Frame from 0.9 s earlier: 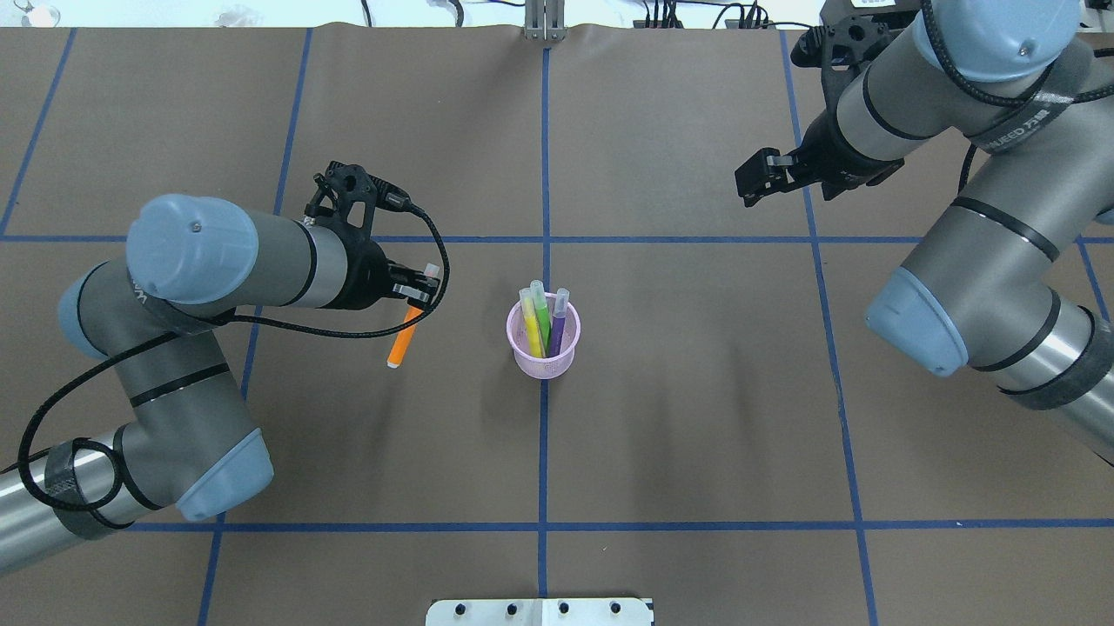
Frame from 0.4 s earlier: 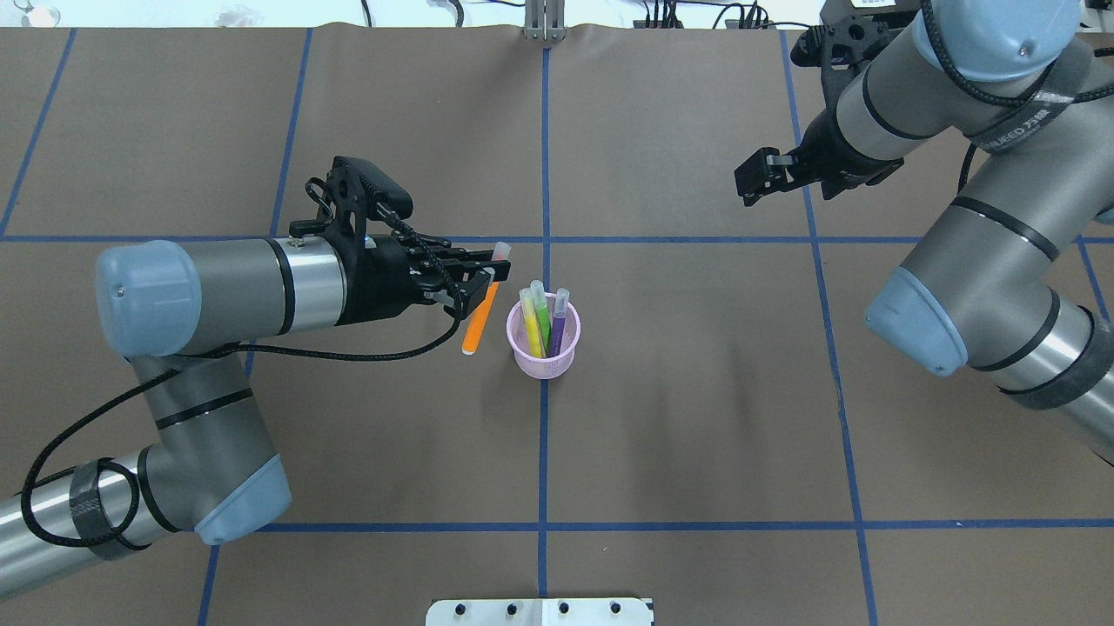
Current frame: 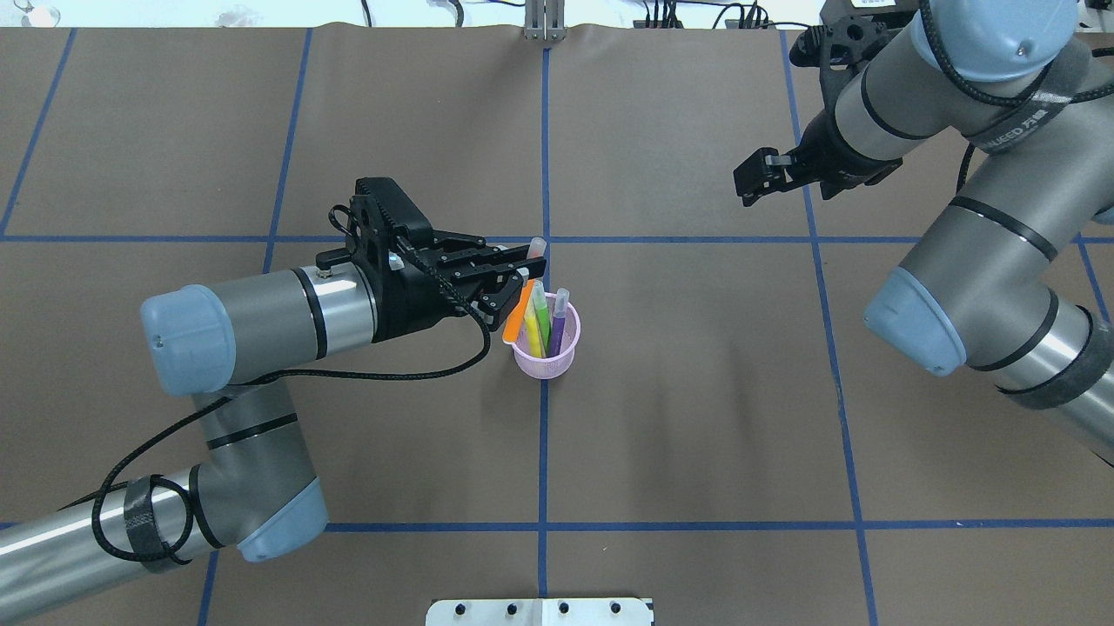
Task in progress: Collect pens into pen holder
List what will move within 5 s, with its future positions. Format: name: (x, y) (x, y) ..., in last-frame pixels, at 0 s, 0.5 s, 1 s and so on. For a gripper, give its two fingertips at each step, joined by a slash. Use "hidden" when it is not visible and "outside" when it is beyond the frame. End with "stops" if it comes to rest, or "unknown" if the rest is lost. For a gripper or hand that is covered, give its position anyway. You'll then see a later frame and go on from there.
orange highlighter pen: (524, 290) (528, 291) (541, 299) (547, 305) (548, 317) (548, 329) stops
robot's left gripper: (534, 255)/(543, 264) (537, 257)/(545, 266) (555, 269)/(563, 278) (549, 261)/(573, 288) (529, 254)/(572, 302) (465, 274)/(506, 317) (350, 251)/(395, 289) (138, 218)/(177, 261) outside outside outside
robot's right gripper: (747, 199)/(819, 193) (747, 199)/(819, 193) (747, 199)/(820, 193) (747, 200)/(820, 193) (750, 198)/(822, 190) (811, 187)/(882, 174) (959, 205)/(1025, 181) outside outside outside outside

